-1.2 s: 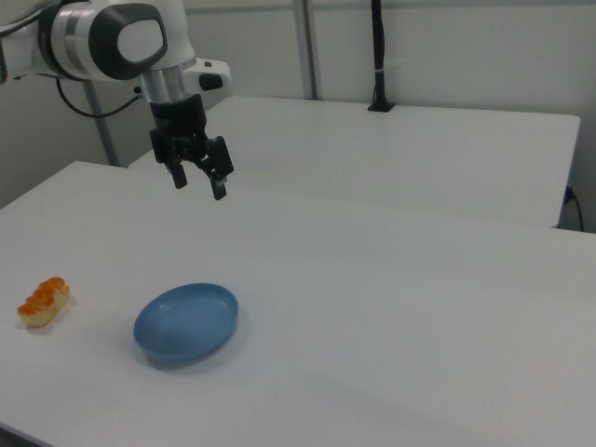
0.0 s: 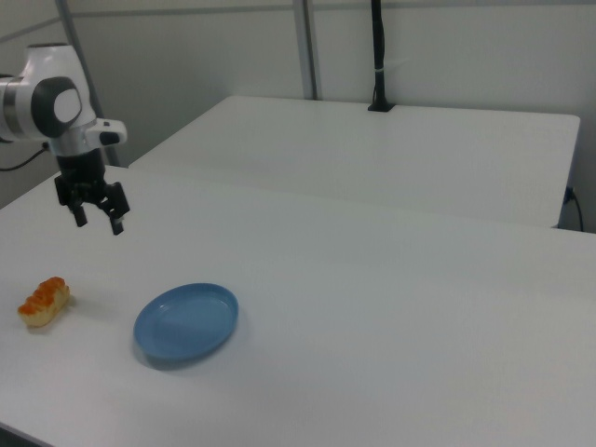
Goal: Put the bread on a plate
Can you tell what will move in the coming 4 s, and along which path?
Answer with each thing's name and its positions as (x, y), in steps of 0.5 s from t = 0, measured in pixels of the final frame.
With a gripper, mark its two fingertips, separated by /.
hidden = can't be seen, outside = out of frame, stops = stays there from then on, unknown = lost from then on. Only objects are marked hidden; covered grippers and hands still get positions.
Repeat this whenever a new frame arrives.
bread roll: (44, 302) (43, 303) (42, 304) (40, 305) (55, 298) (124, 275) (169, 273) (189, 292) (210, 311)
gripper: (117, 234)/(84, 226) (62, 265)/(28, 259) (54, 295)/(22, 291) (53, 311)/(33, 310) (53, 305)/(37, 305) (117, 267)/(100, 266) (213, 288)/(192, 286) (216, 302)/(185, 299) (214, 216)/(178, 211)

